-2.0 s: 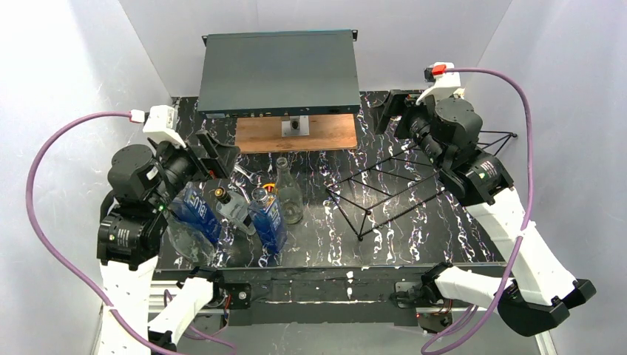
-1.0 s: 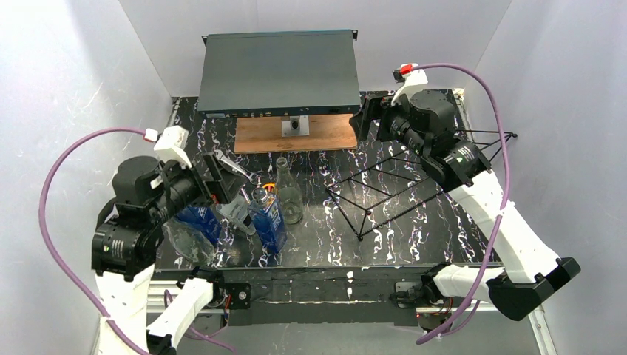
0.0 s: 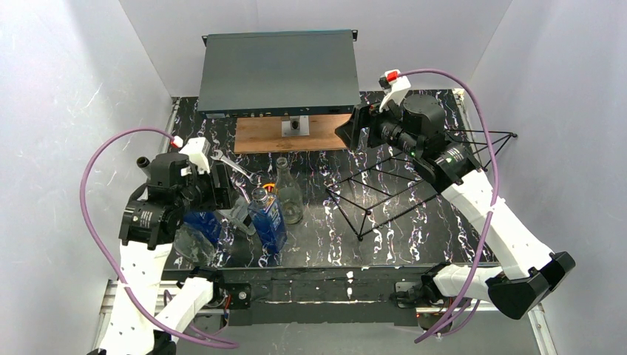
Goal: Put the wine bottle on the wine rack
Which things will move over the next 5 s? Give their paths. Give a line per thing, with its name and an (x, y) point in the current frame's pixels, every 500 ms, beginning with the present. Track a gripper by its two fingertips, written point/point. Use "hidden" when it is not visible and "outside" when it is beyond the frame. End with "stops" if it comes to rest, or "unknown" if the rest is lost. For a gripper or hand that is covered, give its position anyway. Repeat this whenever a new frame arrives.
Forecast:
clear square bottle with dark label: (234, 211) (234, 211) (234, 209) (232, 196) (231, 183) (227, 157) (237, 131) (275, 121) (308, 147) (322, 167) (322, 164)
robot's left gripper: (215, 192)/(237, 193) (218, 193)/(235, 194) (221, 194)/(232, 194) (222, 192)/(230, 193) (218, 184)/(226, 184) (214, 159)/(222, 160) (205, 118)/(215, 119) (223, 89)/(232, 90) (265, 81)/(273, 83) (307, 112)/(313, 115) (318, 130)/(325, 132)
robot's right gripper: (336, 129)/(363, 121) (335, 130)/(361, 122) (335, 129)/(361, 121) (335, 129)/(361, 121) (335, 129)/(361, 121) (332, 131)/(358, 123) (329, 133)/(355, 125) (316, 137)/(340, 128) (319, 139)/(344, 130) (328, 146)/(353, 134) (328, 154)/(355, 141)

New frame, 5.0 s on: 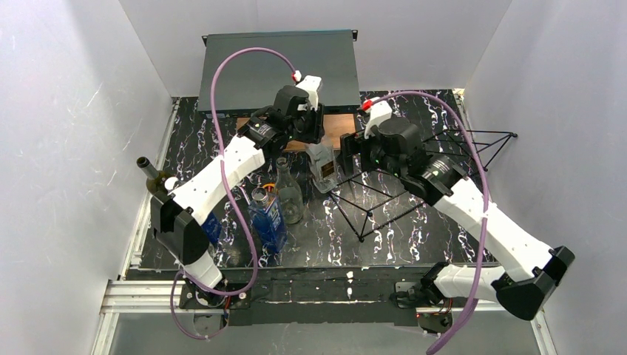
clear square bottle with dark label: (322, 164) (328, 161) (330, 161) (329, 159) (328, 158) (328, 158) (327, 158) (327, 158) (327, 158) (327, 157) (332, 151)
robot's left gripper: (318, 127)/(325, 130) (326, 125)/(332, 127) (330, 125)/(336, 129) (323, 119)/(338, 125) (314, 106)/(343, 118) (248, 92)/(285, 105) (240, 109)/(277, 121) (231, 109)/(267, 117) stops
robot's right gripper: (337, 158)/(366, 146) (346, 158)/(375, 148) (347, 161)/(376, 151) (346, 162)/(376, 152) (344, 163)/(373, 153) (330, 151)/(359, 141) (319, 133)/(346, 124) (316, 129)/(336, 121) (319, 127)/(334, 121) stops

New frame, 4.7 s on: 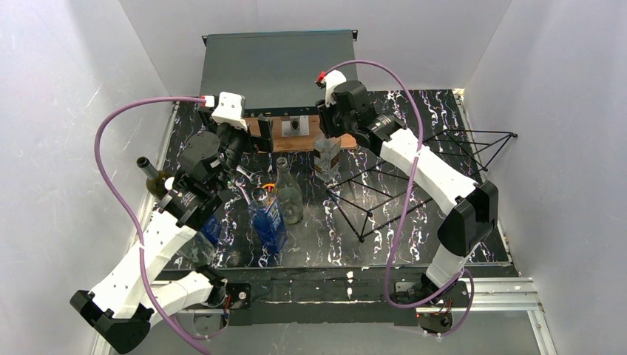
clear square bottle with dark label: (327, 156) (336, 148) (363, 139) (403, 129) (414, 128) (423, 129) (428, 133) (429, 135) (425, 137) (396, 138) (391, 132)
robot's right gripper: (322, 125)/(331, 120) (338, 117)/(347, 114) (376, 104)/(386, 103) (408, 93)/(419, 92) (425, 90)/(436, 91) (426, 99)/(437, 101) (428, 112)/(439, 113) (434, 114)/(445, 118) (426, 121)/(436, 126) (409, 118)/(419, 122) (396, 101)/(407, 104)

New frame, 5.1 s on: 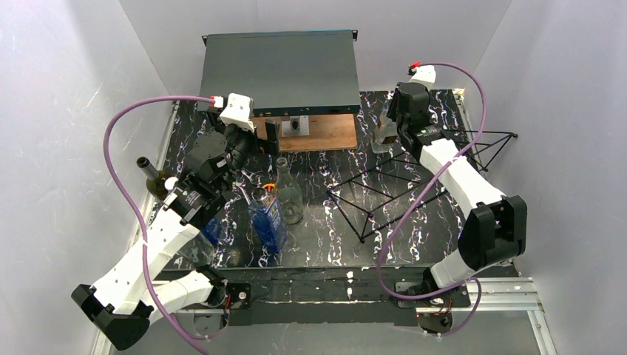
clear square bottle with dark label: (386, 129) (402, 130) (417, 130) (429, 127) (441, 125) (448, 126) (450, 130) (444, 134) (431, 137) (423, 138) (422, 141)
robot's left gripper: (242, 111)/(277, 121) (245, 111)/(279, 122) (246, 113)/(281, 124) (247, 114)/(281, 125) (249, 114)/(283, 125) (249, 114)/(283, 126) (253, 115)/(286, 127) (263, 117)/(295, 131) (328, 143)/(347, 167) (365, 185)/(379, 207) (371, 193)/(386, 215)
robot's right gripper: (396, 102)/(406, 104) (425, 108)/(434, 114) (448, 115)/(455, 122) (465, 115)/(472, 123) (478, 113)/(484, 121) (482, 118)/(487, 126) (496, 125)/(499, 134) (484, 122)/(488, 129) (465, 126)/(469, 134) (466, 128)/(469, 136) (467, 133)/(468, 141)

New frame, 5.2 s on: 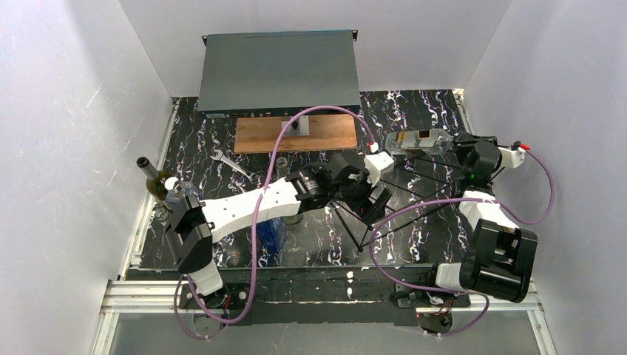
clear square bottle with dark label: (421, 141) (421, 139) (422, 132) (426, 127) (428, 132) (436, 135) (442, 143) (443, 143) (445, 143) (447, 145) (450, 132)
black wire wine rack: (412, 188) (412, 188) (412, 188) (410, 184) (407, 184) (406, 186) (406, 187) (404, 187) (403, 186) stops
robot's left gripper: (371, 193)/(386, 215) (377, 181)/(394, 207) (380, 208)/(391, 229) (378, 213)/(378, 213) (371, 213)/(371, 213) (370, 213)/(370, 214) (368, 212)/(369, 214) (366, 211)/(367, 213) (361, 205)/(363, 206) (362, 207)/(363, 209) (360, 213)/(361, 214)
robot's right gripper: (467, 133)/(468, 141) (465, 132)/(466, 140) (469, 131)/(468, 139) (475, 130)/(473, 138) (480, 130)/(479, 139) (487, 132)/(487, 141) (485, 135)/(488, 144) (481, 134)/(485, 142) (496, 112)/(504, 120) (489, 114)/(496, 122) (483, 77)/(494, 83)

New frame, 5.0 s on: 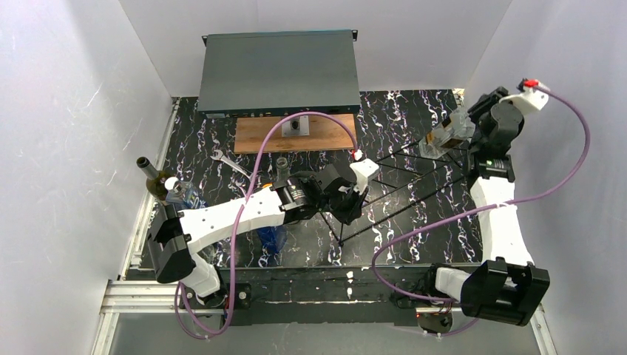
clear square bottle with dark label: (450, 132) (455, 118) (455, 133) (455, 139) (452, 141) (447, 141) (445, 140) stops
robot's right gripper: (486, 94)/(496, 101) (474, 64)/(486, 68) (483, 72)/(495, 77) (483, 104)/(493, 110) (483, 115)/(492, 123) (480, 133)/(486, 142) (480, 134)/(483, 144) (480, 131)/(483, 140) (469, 130)/(479, 148) (467, 137)/(482, 162) (469, 137)/(487, 161)

